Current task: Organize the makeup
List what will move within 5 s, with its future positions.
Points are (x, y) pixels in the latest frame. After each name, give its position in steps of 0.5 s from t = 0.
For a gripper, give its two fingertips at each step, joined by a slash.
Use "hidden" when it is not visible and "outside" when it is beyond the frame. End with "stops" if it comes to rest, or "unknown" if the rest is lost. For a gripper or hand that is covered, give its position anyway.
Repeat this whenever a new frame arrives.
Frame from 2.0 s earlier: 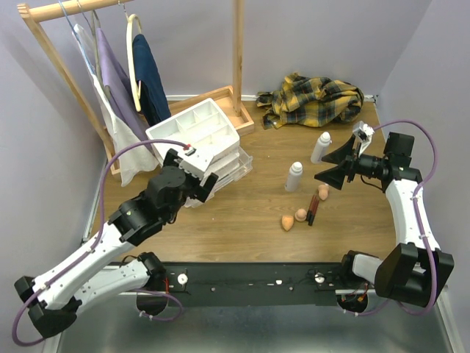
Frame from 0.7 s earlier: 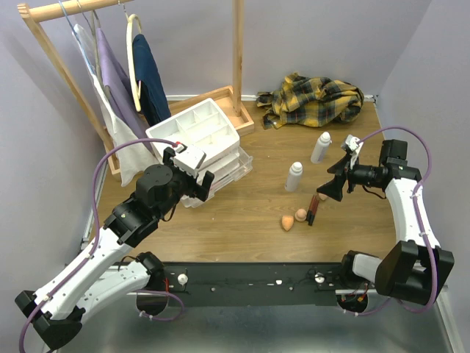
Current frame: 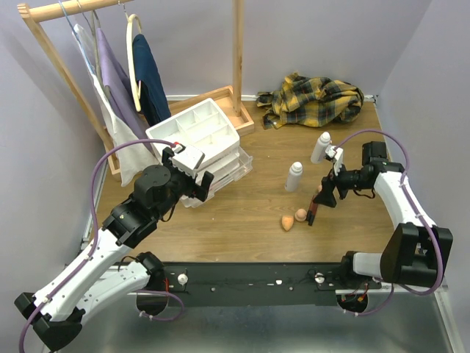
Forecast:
robot's right gripper: (313, 200)/(322, 185) (312, 204)/(319, 190) (314, 212)/(317, 190) (314, 219)/(311, 198) (312, 216)/(309, 207) (313, 218)/(311, 209) (314, 220)/(311, 211) (317, 226)/(314, 216) (320, 224)/(318, 218) (323, 223)/(323, 220) (320, 212)/(321, 209)

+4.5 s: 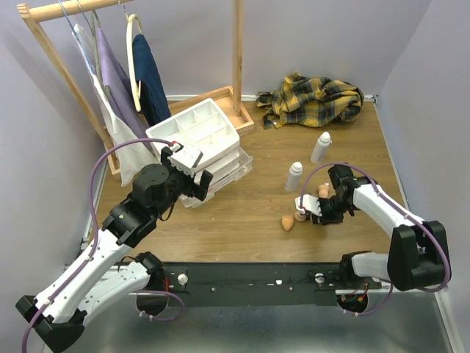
dark red lip gloss tube: hidden hidden (308, 182) (303, 181) (296, 179) (289, 178) (290, 177) (271, 179) (233, 175) (217, 175) hidden
robot's left gripper: (187, 160)/(212, 174) (189, 160)/(213, 175) (197, 163)/(220, 178) (221, 175)/(239, 186) (258, 186)/(274, 198) (280, 178)/(295, 187) (296, 183)/(297, 184) (279, 187)/(280, 188) (235, 182)/(236, 182) (211, 174)/(212, 174) (207, 169)/(209, 170)
robot's right gripper: (323, 223)/(323, 220) (321, 214)/(321, 210) (309, 190)/(310, 187) (297, 168)/(299, 165) (289, 168)/(290, 166) (287, 173)/(287, 172) (288, 173)/(288, 171) (288, 183)/(289, 171) (292, 189)/(295, 171) stops

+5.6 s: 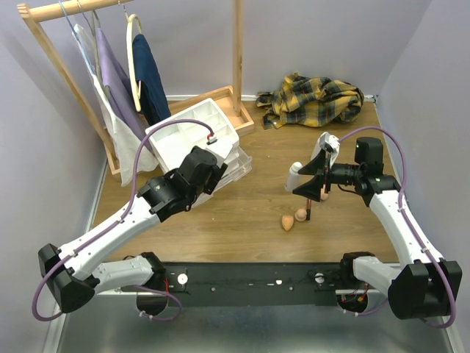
robot's left gripper: (197, 166)/(212, 175) (191, 166)/(212, 178) (192, 164)/(215, 177) (191, 164)/(215, 177) (189, 164)/(213, 177) stops
robot's right gripper: (293, 190)/(298, 172) (295, 188)/(301, 170) (297, 186)/(305, 168) (300, 191)/(311, 177) (307, 190)/(316, 183) (309, 197)/(317, 192) (309, 201)/(314, 198) (308, 199)/(315, 197) stops

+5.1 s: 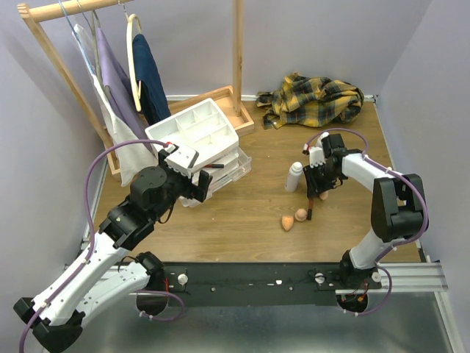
red lip gloss tube: (310, 207) (314, 208) (317, 207) (321, 203) (326, 190) (319, 190) (312, 196) (310, 200) (309, 202) stops
robot's left gripper: (187, 162)/(211, 176) (186, 162)/(211, 175) (186, 162)/(211, 175) (186, 162)/(211, 175) (196, 164)/(219, 178) (218, 175)/(237, 188) (248, 194)/(264, 209) (268, 203)/(283, 220) (276, 209)/(293, 226) (290, 204)/(307, 220) (304, 201)/(314, 208)
robot's right gripper: (308, 196)/(314, 194) (307, 197)/(313, 195) (310, 196)/(311, 196) (311, 189)/(312, 189) (321, 176)/(322, 176) (311, 174)/(312, 173) (305, 183)/(306, 182) (303, 186)/(304, 185) (302, 188)/(303, 187) stops

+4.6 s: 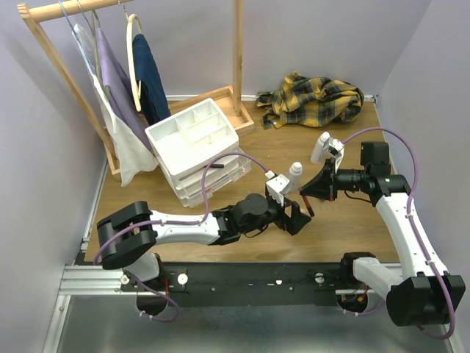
red lip gloss tube: (307, 204) (306, 204) (302, 204) (289, 206) (261, 200) hidden hidden hidden (209, 163) stops
robot's left gripper: (293, 202)/(310, 217) (307, 201)/(313, 206) (306, 203)/(308, 205) (294, 207)/(296, 209) (264, 198)/(267, 200) (228, 179)/(231, 181) (205, 166)/(209, 167) (195, 163)/(213, 170) (192, 162)/(219, 172) (206, 165)/(232, 178) (228, 173)/(248, 189)
robot's right gripper: (301, 190)/(301, 189) (301, 191)/(301, 190) (300, 193)/(301, 189) (300, 197)/(302, 187) (302, 194)/(308, 183) stops

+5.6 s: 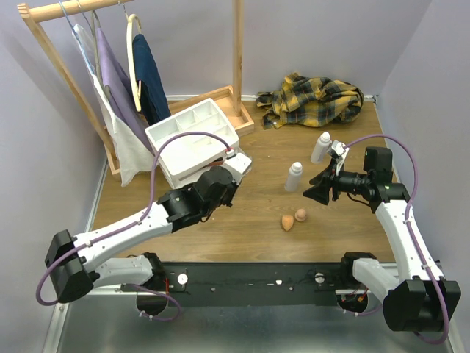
white makeup organizer with drawers: (198, 151) (193, 149) (189, 148) (187, 148) (187, 148) (187, 148) (187, 148) (187, 148) (188, 147) (190, 147) (193, 147)
robot's left gripper: (234, 184)/(235, 184) (224, 180)/(227, 182) (205, 164)/(228, 174) (205, 162)/(230, 171) (199, 177)/(223, 183) (177, 186)/(201, 184) (165, 186)/(190, 181) (159, 175)/(185, 167) (158, 168)/(183, 161) (162, 165)/(187, 159) (167, 165)/(192, 161)

